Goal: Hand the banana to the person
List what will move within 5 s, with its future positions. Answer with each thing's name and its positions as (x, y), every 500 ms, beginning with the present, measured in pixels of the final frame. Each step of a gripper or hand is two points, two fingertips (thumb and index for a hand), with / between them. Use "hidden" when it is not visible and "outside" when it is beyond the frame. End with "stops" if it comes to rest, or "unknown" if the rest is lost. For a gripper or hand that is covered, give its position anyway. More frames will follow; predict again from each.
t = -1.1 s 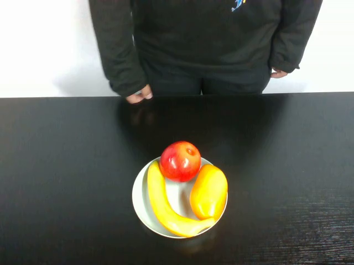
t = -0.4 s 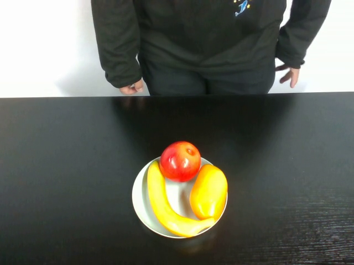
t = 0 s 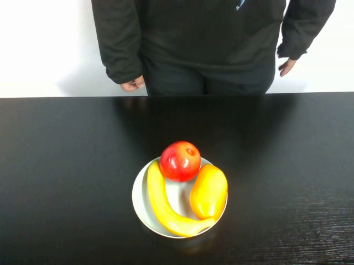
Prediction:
yellow banana: (167, 209) (167, 209) (167, 209) (167, 209) (167, 209) (167, 209) (167, 209) (166, 209) (149, 203) (137, 177) (167, 131)
red apple: (180, 161) (180, 161) (180, 161) (180, 161) (180, 161) (180, 161) (181, 161) (187, 162) (194, 164) stops
yellow-orange mango: (209, 192) (209, 192) (209, 192) (209, 192) (209, 192) (209, 192) (209, 192) (209, 196) (209, 202) stops
black robot gripper: outside outside outside outside outside (180, 209)/(141, 207) (176, 208)/(145, 206) (173, 207)/(150, 205) (158, 199)/(135, 193) (148, 176)/(126, 164) (174, 135)/(158, 121)
hand on the left: (141, 86)/(134, 89) (148, 88)/(141, 91) (148, 88)/(141, 91) (149, 88)/(142, 91) (151, 87)/(143, 90) (152, 86)/(144, 90) (151, 86)/(144, 89) (147, 87)/(140, 90) (158, 88)/(150, 97) (170, 94)/(176, 117) (147, 105)/(190, 138)
hand on the right: (279, 69)/(281, 76) (275, 56)/(278, 60) (275, 57)/(277, 63) (277, 58)/(279, 64) (278, 59)/(281, 65) (279, 60)/(282, 67) (277, 60)/(280, 68) (278, 59)/(280, 67) (281, 58)/(283, 65) (282, 54)/(285, 62) (284, 51)/(287, 58)

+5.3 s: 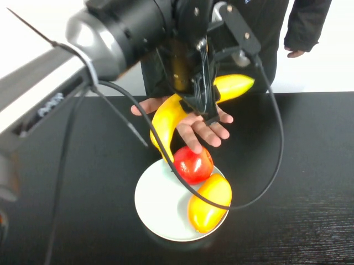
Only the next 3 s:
yellow banana: (185, 104) (183, 108) (181, 113) (179, 115) stops
black robot gripper: (189, 111)/(176, 96) (183, 112)/(162, 94) (177, 114)/(148, 93) (141, 132)/(112, 114) (60, 175)/(43, 166) (12, 201)/(1, 198) outside
hand on the left: (133, 111)/(198, 151) (141, 114)/(189, 139) (149, 116)/(181, 127) (155, 117)/(176, 119) stops

